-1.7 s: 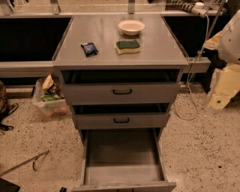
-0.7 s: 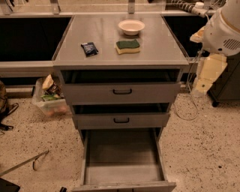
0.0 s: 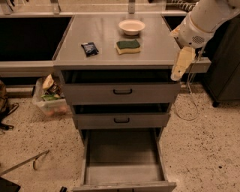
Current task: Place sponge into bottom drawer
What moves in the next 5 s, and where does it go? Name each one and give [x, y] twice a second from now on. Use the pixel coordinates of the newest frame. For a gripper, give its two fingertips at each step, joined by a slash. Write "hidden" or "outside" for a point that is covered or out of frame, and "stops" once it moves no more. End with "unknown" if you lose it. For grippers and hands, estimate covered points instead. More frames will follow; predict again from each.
robot gripper: [175, 79]/[170, 35] [168, 75]/[163, 33] [161, 72]/[156, 32] [153, 67]/[146, 29] [142, 59]/[130, 23] [139, 60]/[128, 23] [135, 61]/[125, 24] [130, 64]/[121, 28] [130, 64]/[122, 27] [131, 60]/[124, 22] [132, 54]/[126, 15]

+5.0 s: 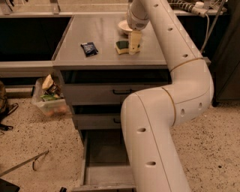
robot gripper: [132, 54]/[126, 15] [129, 55]/[122, 17] [127, 55]/[119, 17] [126, 55]/[117, 17] [126, 55]/[117, 16] [127, 55]/[120, 17] [127, 57]/[121, 19] [126, 59]/[122, 21] [126, 61]/[123, 23] [125, 61]/[123, 25] [124, 59]/[123, 31]

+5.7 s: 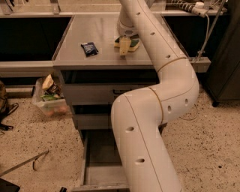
green and yellow sponge: [127, 44] [127, 44] [127, 44] [127, 44] [126, 44] [127, 40] hidden hidden hidden [127, 37] [127, 37]
robot gripper: [123, 57]/[124, 37] [123, 60]/[123, 34] [123, 63]/[122, 31] [122, 66]/[121, 29] stops

